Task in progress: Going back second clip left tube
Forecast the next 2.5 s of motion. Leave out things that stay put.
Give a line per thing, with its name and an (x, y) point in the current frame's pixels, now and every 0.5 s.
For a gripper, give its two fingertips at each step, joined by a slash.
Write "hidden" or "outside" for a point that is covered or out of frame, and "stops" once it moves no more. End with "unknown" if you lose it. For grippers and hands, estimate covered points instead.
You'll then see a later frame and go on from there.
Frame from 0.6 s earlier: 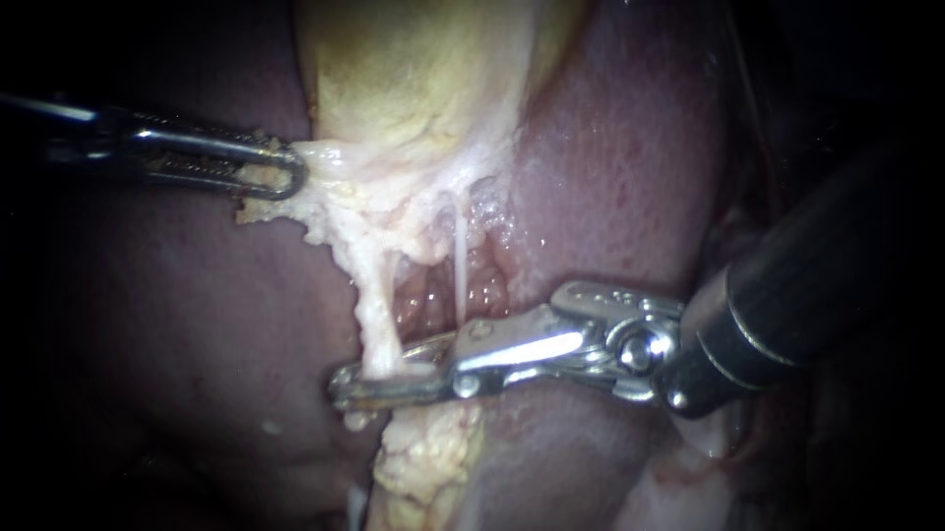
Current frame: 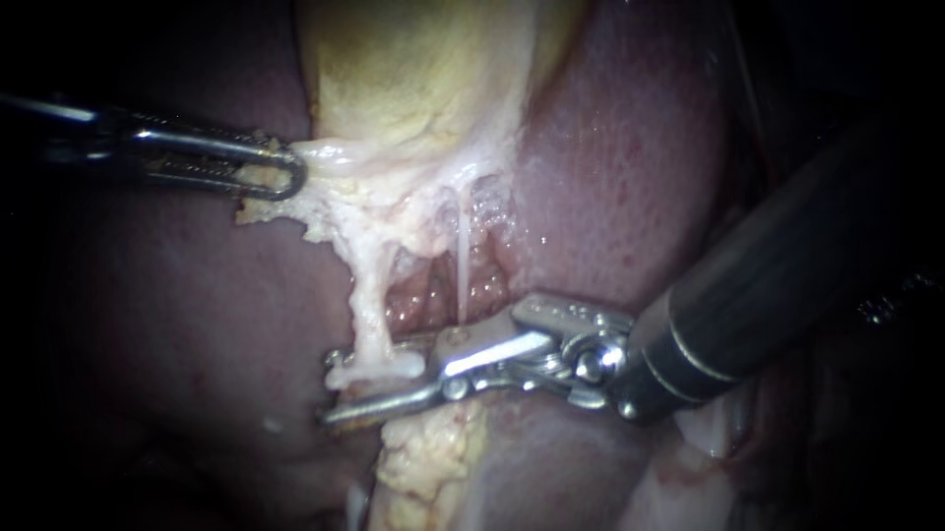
white surgical clip: (376, 369) (376, 325) (382, 324) (389, 339) stops
right gripper: (328, 358)/(325, 419) (339, 301)/(330, 367) (360, 287)/(352, 354) (401, 289)/(397, 361) (476, 277)/(475, 364) (543, 263)/(548, 355)

